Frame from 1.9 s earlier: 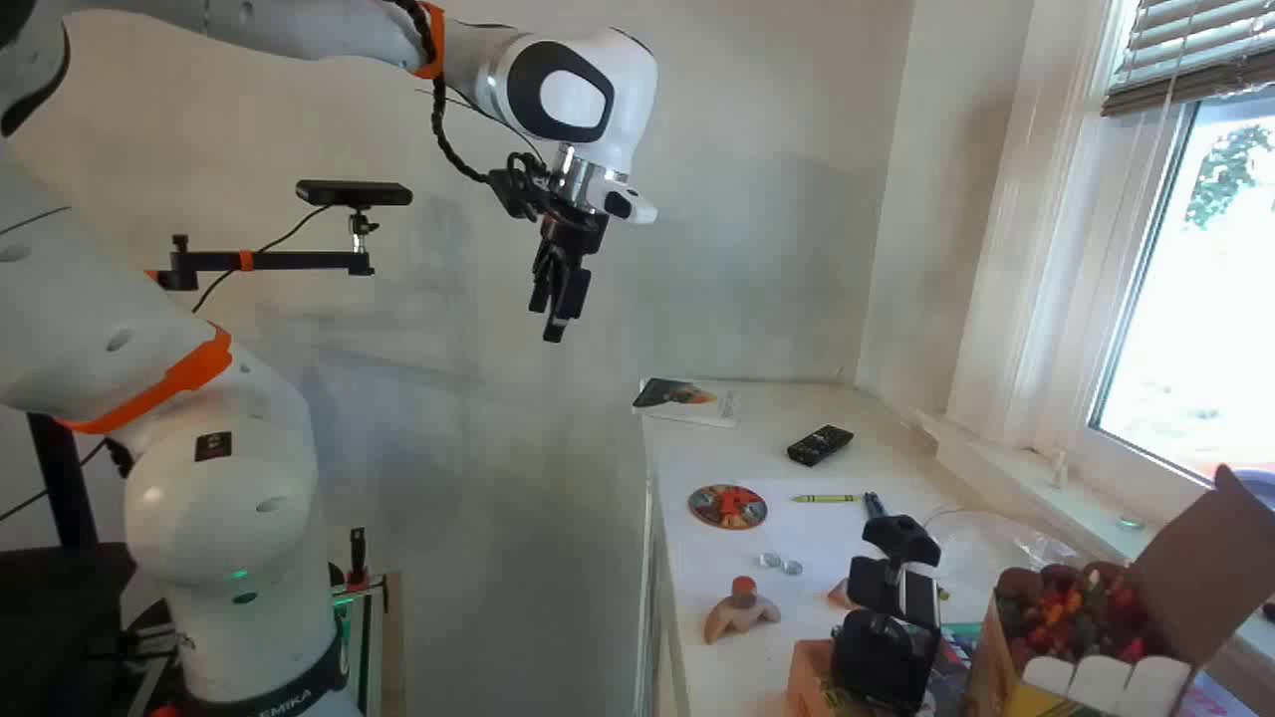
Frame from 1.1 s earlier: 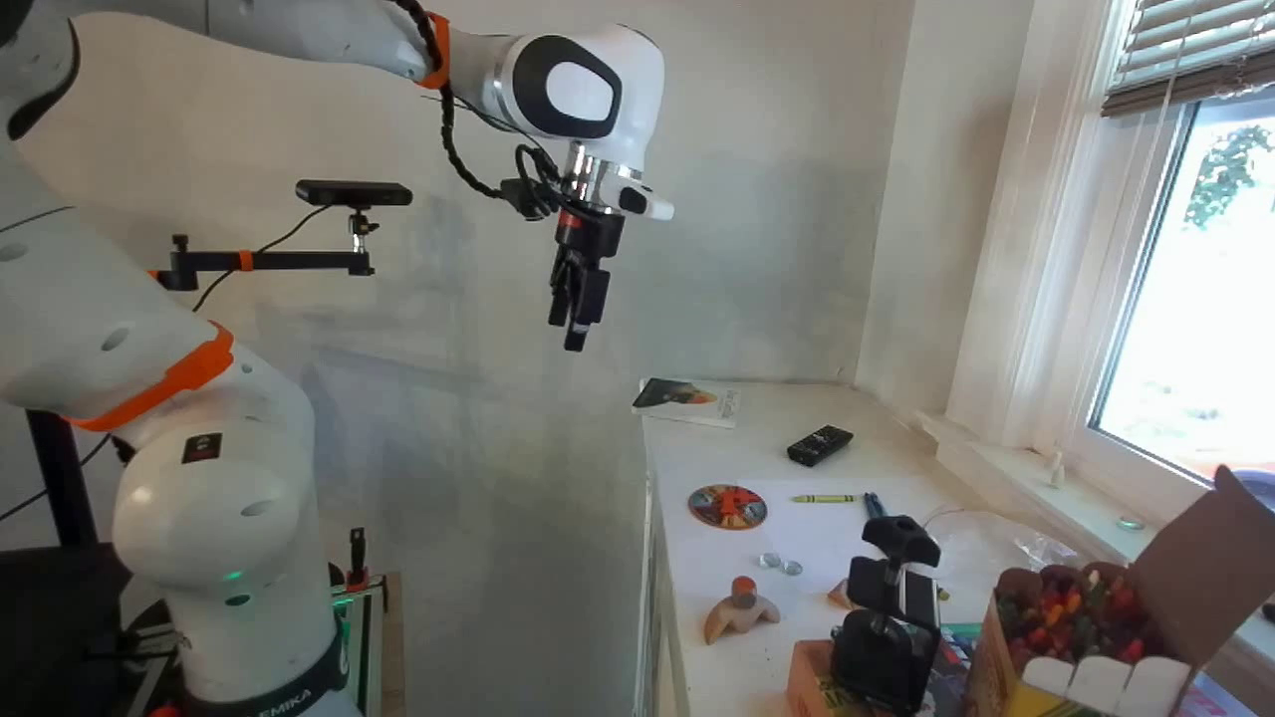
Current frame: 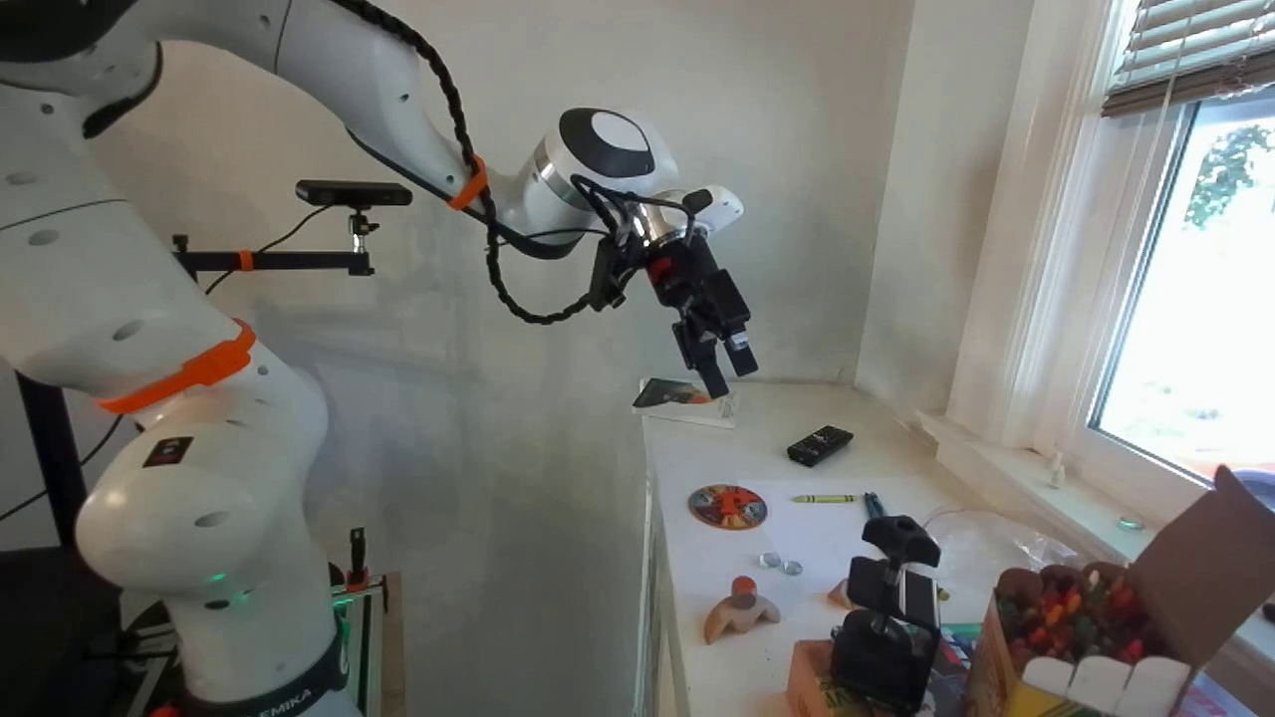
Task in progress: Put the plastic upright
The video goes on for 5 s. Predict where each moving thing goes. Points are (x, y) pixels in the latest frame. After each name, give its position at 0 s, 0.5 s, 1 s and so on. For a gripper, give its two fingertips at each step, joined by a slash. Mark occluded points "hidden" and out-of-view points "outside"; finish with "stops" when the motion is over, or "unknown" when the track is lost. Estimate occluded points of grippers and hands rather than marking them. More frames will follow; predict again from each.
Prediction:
gripper: (751, 372)/(723, 395) (765, 394)/(742, 416) (782, 406)/(763, 423) (841, 430)/(834, 434) (846, 463)/(846, 464) (853, 478)/(853, 479) (857, 485)/(856, 486) (867, 482)/(867, 483) (885, 499)/(885, 499) (891, 516)/(890, 516) (905, 539)/(905, 539)

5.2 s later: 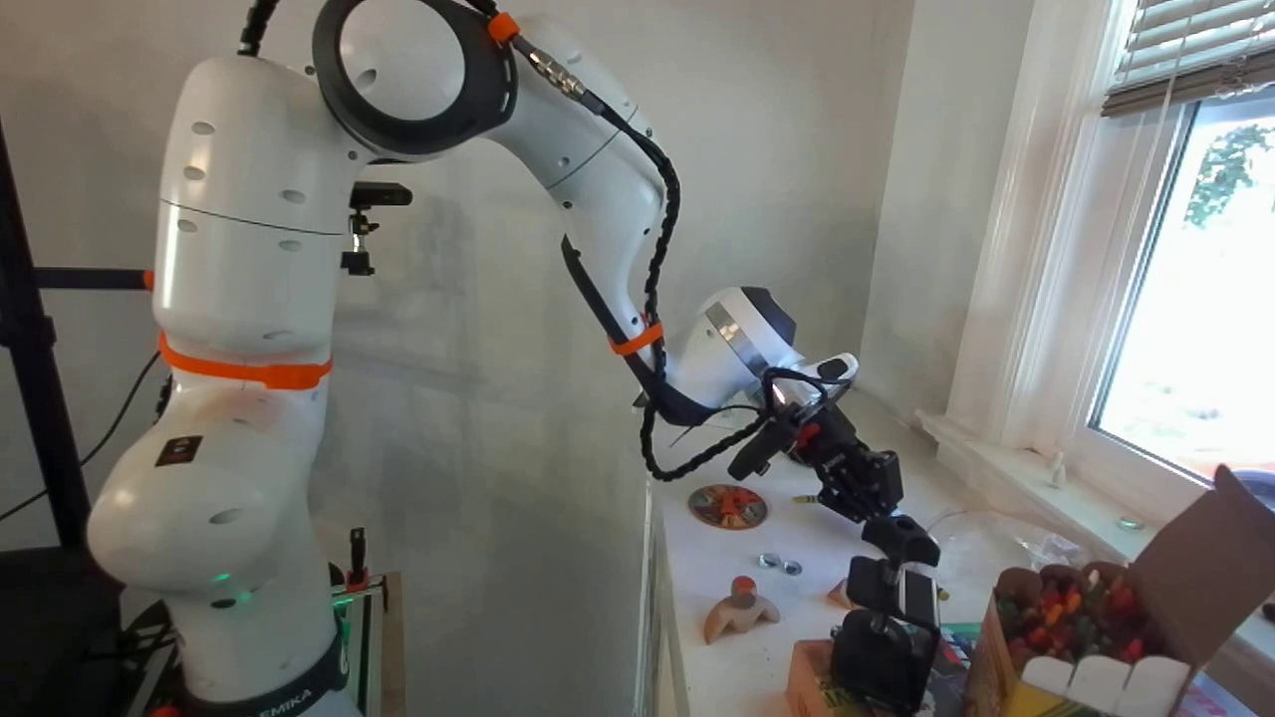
clear plastic zip bag: (1002, 562) (1002, 562) (1005, 560) (1012, 557) (1021, 552) (1028, 547) (1036, 538) (1035, 526) (1026, 528) (1028, 541) (1031, 554)
gripper: (908, 543)/(908, 543) (909, 542)/(908, 542) (928, 546)/(928, 546) (947, 539)/(946, 539) (980, 526)/(979, 526) (997, 528)/(995, 529) (1019, 507)/(982, 528) (1028, 483)/(963, 524) (1026, 492)/(949, 517) (1019, 514)/(969, 524) (1002, 528)/(1001, 529)

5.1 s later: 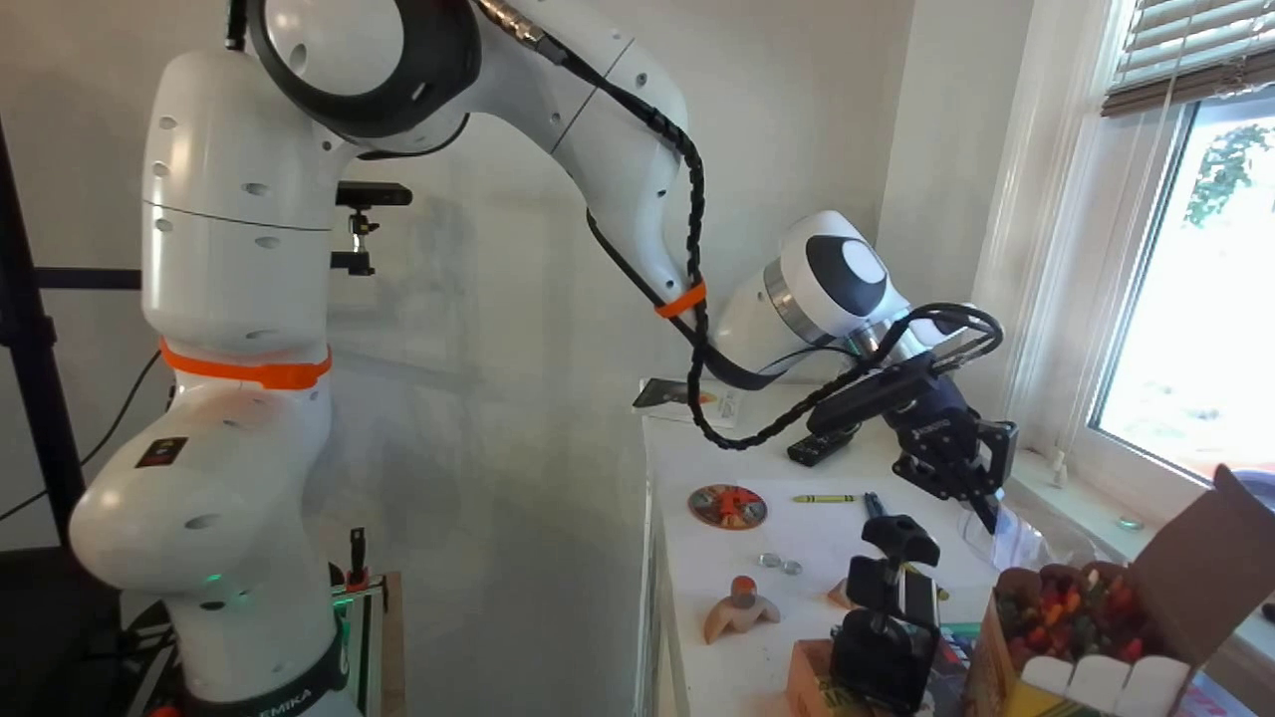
clear plastic zip bag: (1032, 556) (1036, 552) (1036, 558) (1032, 563) (1036, 558) (1035, 547) (1044, 530) (1042, 517) (1032, 516) stops
gripper: (1004, 529)/(1003, 529) (1019, 517)/(1018, 517) (1018, 525)/(1017, 526) (1010, 557)/(1010, 557) (1041, 555)/(1020, 574) (1067, 523)/(1007, 575) (1071, 497)/(1004, 556) (1063, 478)/(983, 521) (1053, 491)/(965, 516) (1057, 500)/(964, 511) (1091, 450)/(991, 460)

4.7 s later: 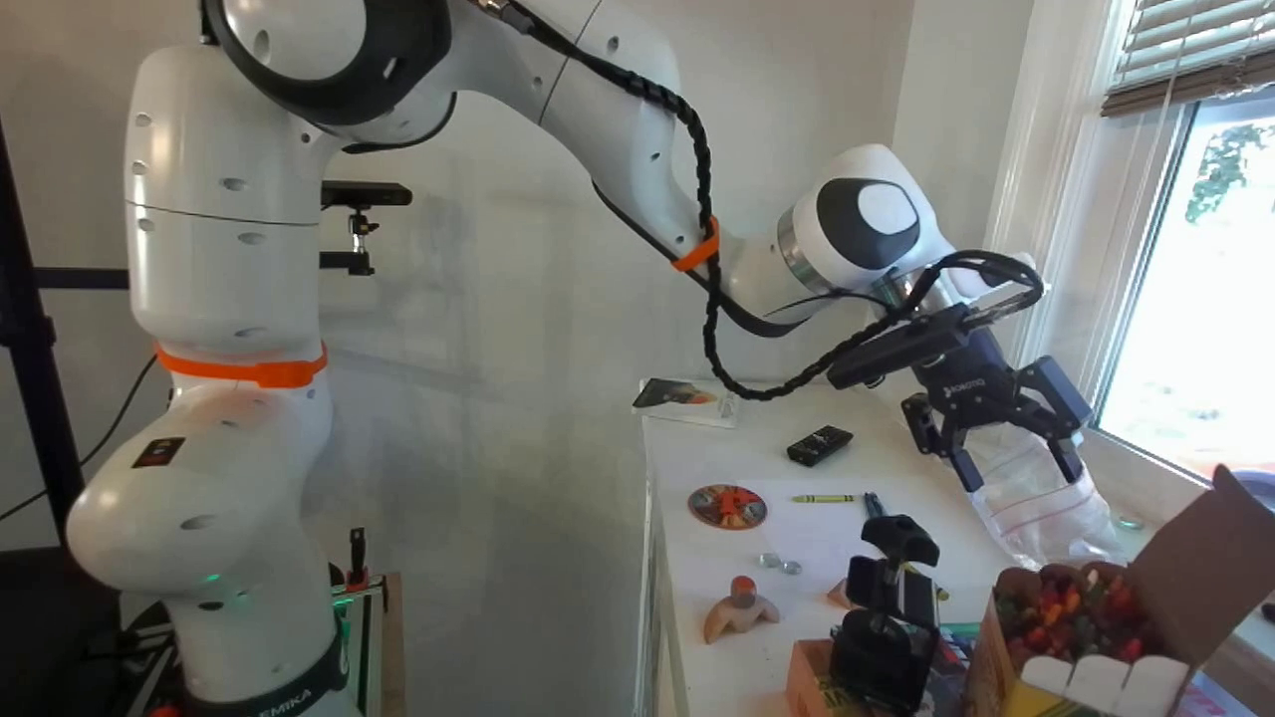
clear plastic zip bag: (1038, 508) (1021, 531) (1004, 555) (1002, 558) (1002, 558) (1002, 558) (1002, 558) (1002, 557) (996, 544) (989, 531) (979, 516)
gripper: (1077, 480)/(981, 491) (1089, 436)/(988, 442) (1066, 416)/(971, 424) (1002, 407)/(930, 429) (948, 467)/(902, 487) (947, 504)/(922, 517) (942, 499)/(917, 513) (941, 496)/(915, 511) (947, 509)/(924, 522) (959, 529)/(959, 529) (964, 477)/(963, 478)

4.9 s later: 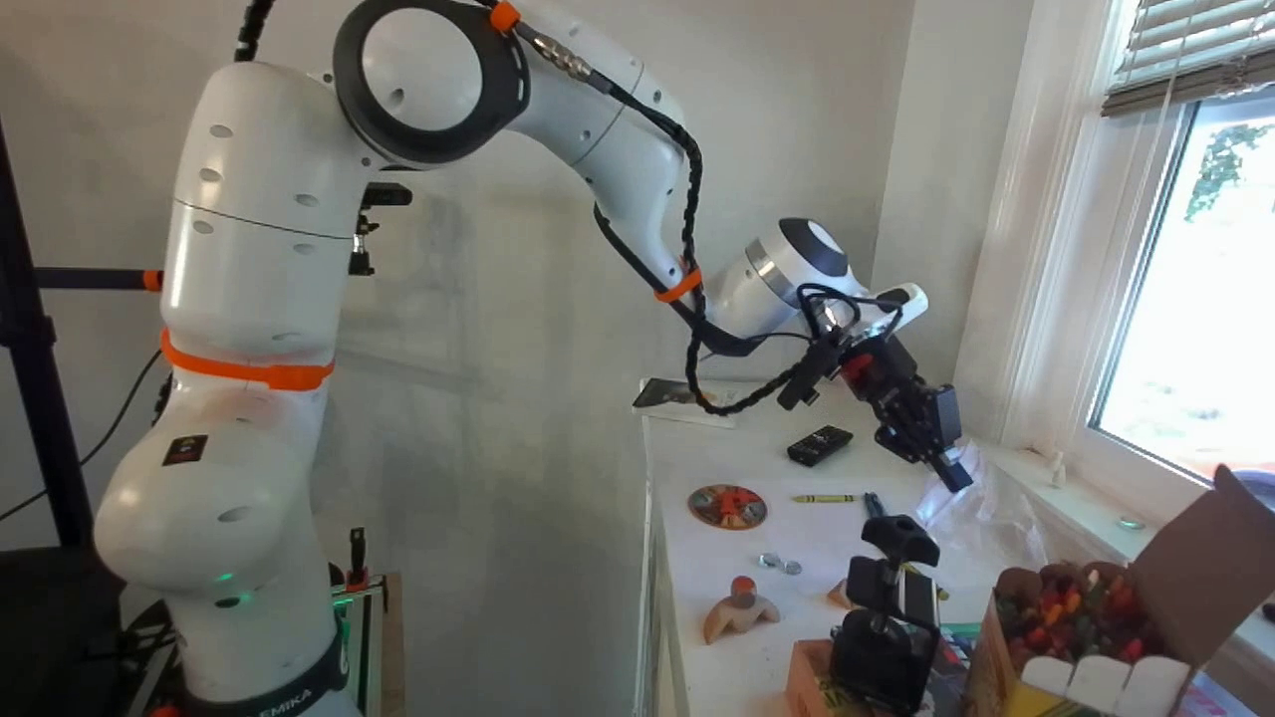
clear plastic zip bag: (984, 520) (947, 492) (921, 496) (919, 539) (931, 566) stops
gripper: (967, 488)/(966, 488) (939, 435)/(938, 435) (925, 475)/(924, 475) (916, 519)/(915, 519) (929, 551)/(928, 551) (938, 548)/(930, 545) (944, 478)/(897, 467) (917, 427)/(856, 420) (894, 429)/(835, 423) (886, 442)/(836, 430) (886, 442)/(837, 430)

